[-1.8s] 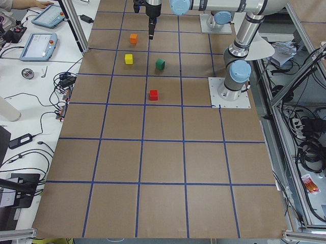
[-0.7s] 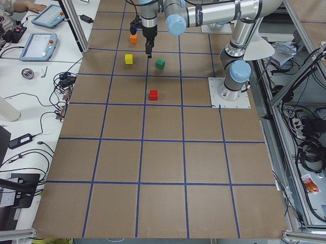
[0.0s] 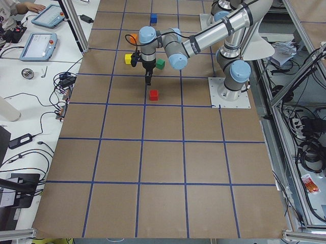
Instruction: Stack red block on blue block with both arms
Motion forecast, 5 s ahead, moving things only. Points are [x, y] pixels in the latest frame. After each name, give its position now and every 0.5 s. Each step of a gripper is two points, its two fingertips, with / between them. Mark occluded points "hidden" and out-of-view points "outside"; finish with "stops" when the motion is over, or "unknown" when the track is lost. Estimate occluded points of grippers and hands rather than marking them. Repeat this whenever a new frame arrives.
red block: [153, 95] [153, 95] [153, 95] [150, 84] [149, 67] [149, 47] [149, 46] [149, 47] stops
robot's left gripper: [149, 85]/[151, 75] [154, 97]/[155, 86] [155, 101]/[156, 93] [152, 94]/[153, 88] [146, 63]/[148, 58] [150, 48]/[151, 43] [150, 49]/[151, 44] [150, 51]/[151, 45] [142, 44]/[144, 35] [142, 40]/[146, 31] [148, 37]/[152, 28]
robot's right gripper: outside outside outside outside outside outside outside outside outside [161, 0]/outside [154, 12]/[156, 6]

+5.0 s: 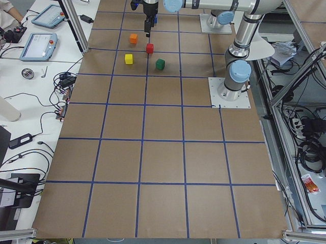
red block: [150, 48] [150, 48] [150, 48] [150, 48] [150, 48] [150, 48] [149, 48] [149, 44] [147, 28] [147, 15] [149, 12]
robot's right gripper: [155, 11]/[157, 4] [150, 26]/[152, 20] [147, 36]/[150, 29] [147, 44]/[149, 37] [148, 48]/[151, 41] [149, 50]/[151, 43] [149, 51]/[151, 45] [148, 45]/[150, 41] [148, 26]/[149, 22] [145, 14]/[146, 10] [147, 11]/[147, 7]

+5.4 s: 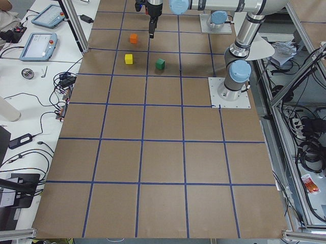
robot's right gripper: [149, 12]/[149, 8] [150, 14]/[150, 10] [150, 13]/[150, 9] [152, 14]/[152, 10] [152, 13]/[153, 10] [153, 14]/[153, 10] [153, 14]/[153, 10] [154, 14]/[154, 8] [154, 5]/outside outside outside

